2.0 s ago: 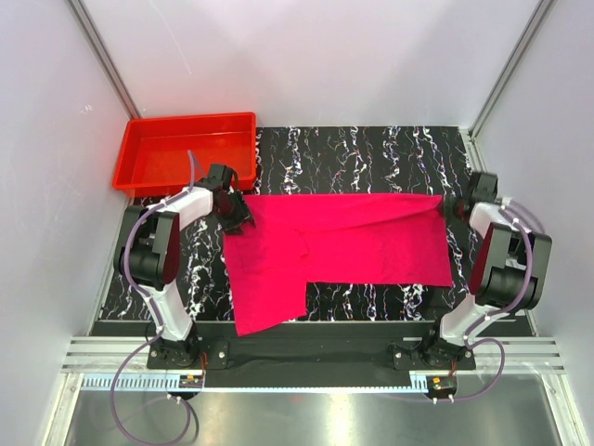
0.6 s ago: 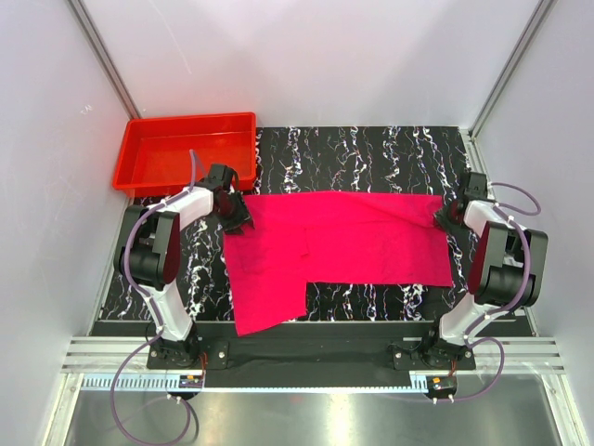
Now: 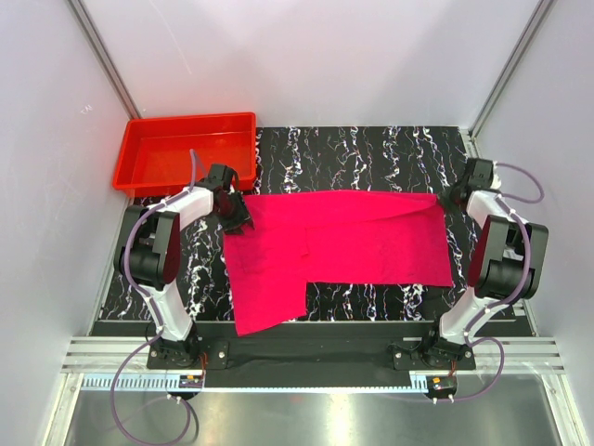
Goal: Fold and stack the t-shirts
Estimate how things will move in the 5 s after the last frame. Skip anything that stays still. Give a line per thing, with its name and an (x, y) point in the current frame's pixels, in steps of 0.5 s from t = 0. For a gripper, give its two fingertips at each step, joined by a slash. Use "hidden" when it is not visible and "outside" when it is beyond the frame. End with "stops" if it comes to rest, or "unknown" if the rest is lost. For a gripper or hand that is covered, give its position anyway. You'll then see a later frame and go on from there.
robot's left gripper: (242, 233)/(252, 227) (242, 233)/(251, 228) (237, 233)/(248, 228) (228, 224)/(244, 218) (225, 232)/(243, 226) (226, 224)/(241, 219) (234, 219)/(234, 219) (227, 216)/(227, 216) (217, 220)/(231, 217) (219, 221)/(232, 218) (222, 265)/(238, 257)
robot's right gripper: (439, 203)/(439, 203) (433, 225)/(433, 225) (437, 218)/(447, 228) (431, 204)/(439, 212) (434, 199)/(437, 202) (435, 201)/(435, 201) (433, 201)/(433, 201) (438, 197)/(438, 197) (437, 193)/(441, 196) (437, 200)/(447, 207) (433, 218)/(448, 229)

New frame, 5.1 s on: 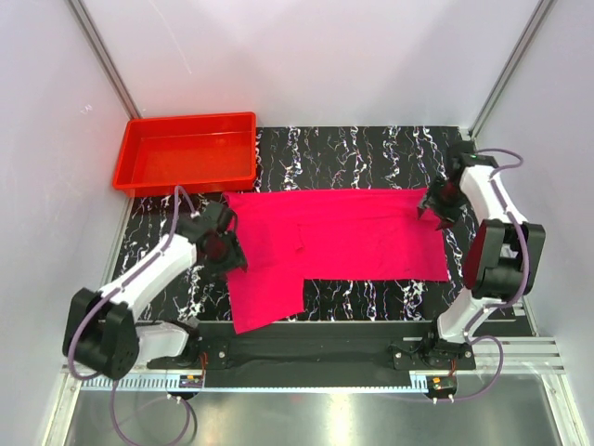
bright pink t-shirt: (322, 244) (322, 244) (325, 242) (327, 239) (331, 237) (332, 236) (335, 233) (344, 225) (344, 221) stops
robot's left gripper: (227, 278)/(244, 270) (228, 322)/(240, 317) (235, 322)/(246, 317) (242, 297)/(242, 297) (258, 268)/(258, 268) (251, 260)/(251, 260) (250, 246)/(250, 246) (250, 212)/(250, 212) (248, 198)/(248, 198) (244, 200)/(244, 200) (243, 201)/(243, 201)
robot's right gripper: (420, 219)/(437, 229) (380, 239)/(398, 245) (383, 238)/(402, 244) (394, 244)/(407, 249) (442, 264)/(448, 273) (440, 272)/(445, 284) (451, 275)/(451, 275) (459, 250)/(459, 250) (454, 230)/(454, 230) (450, 221)/(450, 221) (444, 213)/(444, 213)

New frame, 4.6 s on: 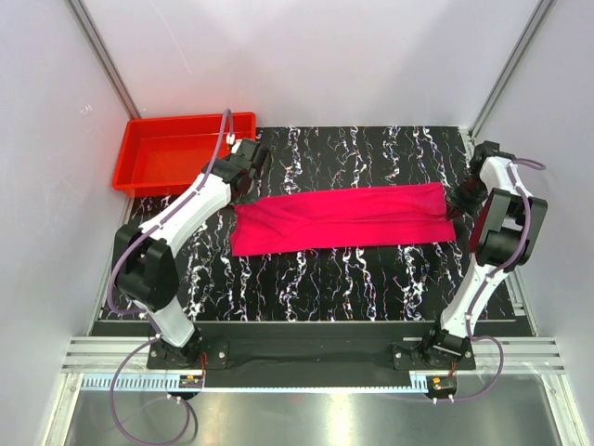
robot's left gripper: (244, 200)/(244, 200) (243, 201)/(243, 201) (248, 197)/(248, 197) (228, 191)/(258, 190) (228, 232)/(248, 227) (224, 248)/(241, 239) (232, 251)/(245, 244) (235, 254)/(240, 251) (236, 255)/(238, 254) (234, 260)/(235, 259) (222, 267)/(237, 258)
robot's right gripper: (448, 219)/(448, 219) (443, 215)/(443, 215) (441, 217)/(442, 218) (440, 192)/(458, 205) (333, 187)/(351, 191) (287, 215)/(301, 218) (277, 230)/(289, 230) (286, 238)/(297, 235) (294, 222)/(296, 221) (314, 199)/(327, 197) (315, 214)/(334, 210)

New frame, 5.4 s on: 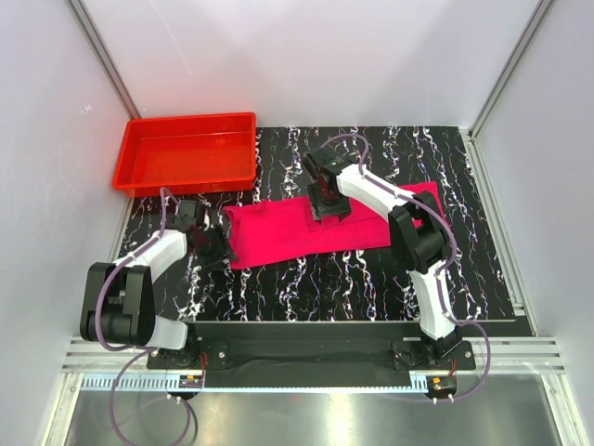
robot's left gripper: (224, 267)/(237, 259) (229, 259)/(238, 254) (237, 258)/(237, 258) (216, 261)/(230, 252) (244, 233)/(261, 224) (243, 222)/(255, 216) (233, 206)/(233, 206) (233, 218)/(233, 218) (221, 221)/(221, 221) (215, 209)/(219, 207) (249, 234)/(272, 224)
robot's right gripper: (321, 223)/(339, 220) (322, 229)/(339, 226) (327, 226)/(344, 224) (352, 219)/(369, 219) (363, 197)/(388, 198) (361, 205)/(386, 207) (360, 212)/(383, 214) (360, 213)/(383, 215) (361, 218)/(385, 220) (362, 220)/(386, 223) (363, 201)/(391, 202)

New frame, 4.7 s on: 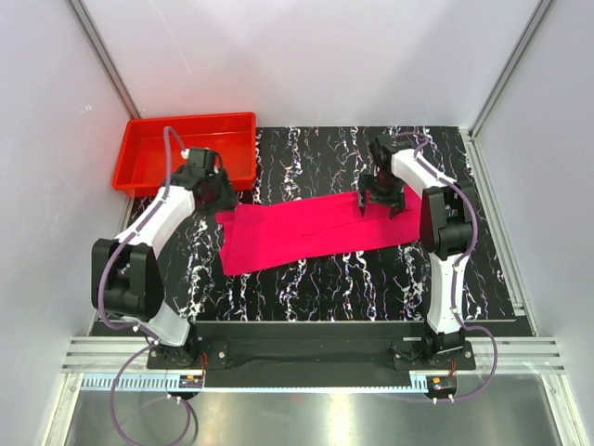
bright pink t-shirt: (330, 227) (330, 227) (338, 235) (354, 248) (350, 255) (339, 256) (338, 256) (338, 255) (336, 240) stops
robot's left gripper: (219, 210)/(236, 204) (249, 243)/(272, 232) (262, 235)/(285, 227) (289, 219)/(311, 219) (330, 207)/(342, 195) (295, 162)/(309, 146) (249, 202)/(274, 194) (233, 243)/(259, 235) (232, 255)/(259, 247) (285, 280)/(307, 273) (336, 320)/(356, 310)
robot's right gripper: (364, 216)/(389, 218) (362, 199)/(390, 199) (369, 223)/(396, 227) (370, 270)/(398, 281) (328, 271)/(354, 286) (318, 231)/(346, 240) (322, 210)/(347, 207) (326, 208)/(347, 208) (318, 168)/(340, 173) (352, 193)/(380, 196) (377, 246)/(404, 252)

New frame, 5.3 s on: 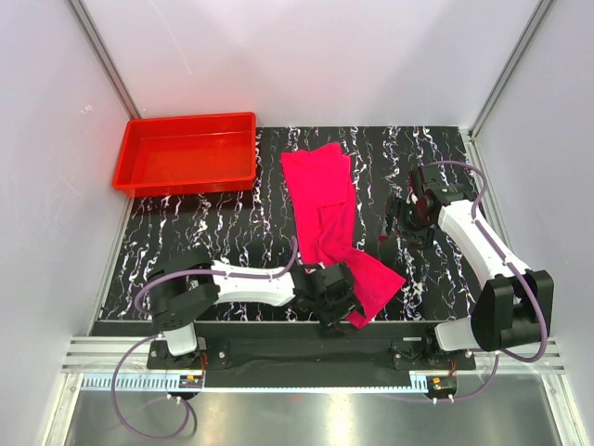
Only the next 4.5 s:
bright pink t-shirt: (336, 239) (335, 240) (330, 247) (325, 250) (324, 251) (324, 251) (321, 235) (318, 222) stops
robot's left gripper: (347, 329)/(364, 315) (352, 324)/(352, 324) (310, 339)/(310, 339) (287, 347)/(304, 347) (289, 235)/(316, 235) (297, 210)/(315, 210) (311, 191)/(326, 187) (305, 179)/(322, 170) (267, 222)/(285, 221) (254, 287)/(274, 283)
robot's right gripper: (381, 241)/(407, 248) (377, 244)/(403, 252) (352, 270)/(375, 278) (354, 289)/(379, 299) (364, 231)/(393, 238) (385, 242)/(416, 250) (384, 246)/(415, 252) (363, 262)/(391, 272) (349, 289)/(366, 303) (345, 299)/(356, 311)

